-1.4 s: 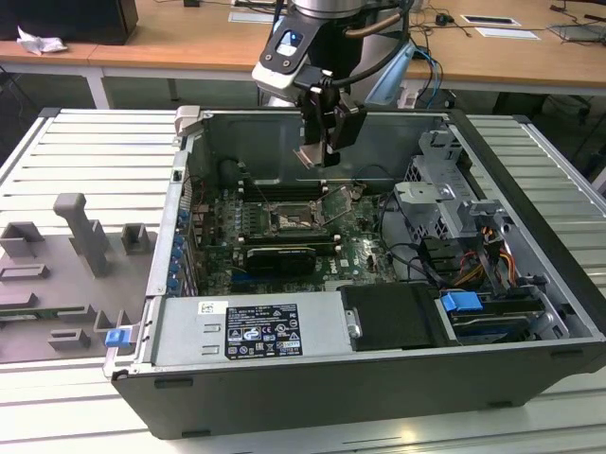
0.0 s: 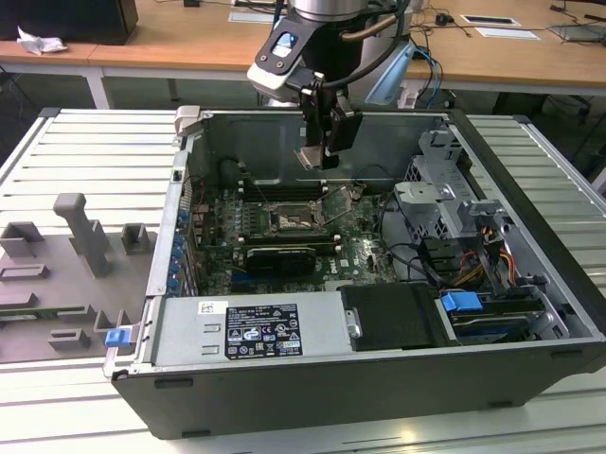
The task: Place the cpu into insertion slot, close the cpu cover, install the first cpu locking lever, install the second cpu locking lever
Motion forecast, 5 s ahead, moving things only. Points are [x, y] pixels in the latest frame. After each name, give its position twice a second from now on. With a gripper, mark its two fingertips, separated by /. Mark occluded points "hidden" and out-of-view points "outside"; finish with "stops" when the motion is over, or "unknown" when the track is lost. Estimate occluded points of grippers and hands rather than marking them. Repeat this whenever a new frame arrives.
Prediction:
silver CPU chip: [313, 156] [313, 157] [313, 157] [313, 158] [313, 159] [313, 161] [313, 163] [313, 165] [313, 167] stops
gripper: [328, 172]/[315, 152] [327, 173]/[315, 153] [327, 173]/[316, 153] [327, 174]/[316, 154] [326, 175]/[317, 155] [326, 177]/[317, 156] [325, 179]/[317, 158] [324, 181]/[317, 161] [324, 184]/[317, 163] stops

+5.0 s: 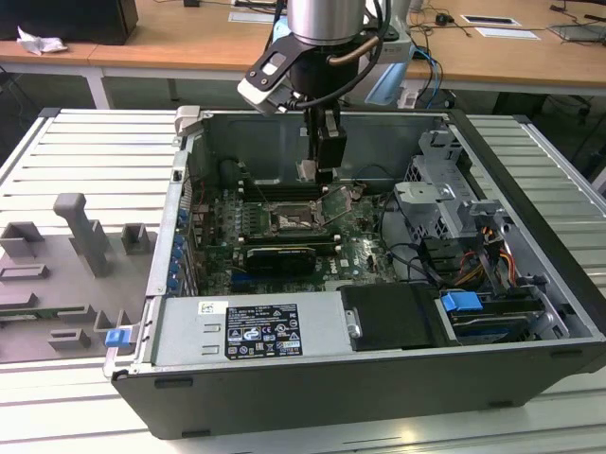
silver CPU chip: [313, 171] [313, 173] [313, 174] [312, 176] [312, 178] [311, 182] [309, 186] [309, 191] [308, 193] stops
gripper: [323, 187]/[317, 166] [323, 188]/[317, 167] [322, 190]/[317, 169] [322, 191]/[317, 170] [321, 193]/[316, 172] [320, 195]/[316, 174] [319, 202]/[315, 181] [318, 205]/[314, 184] [317, 208]/[313, 187] [317, 210]/[313, 189] [316, 213]/[313, 192]

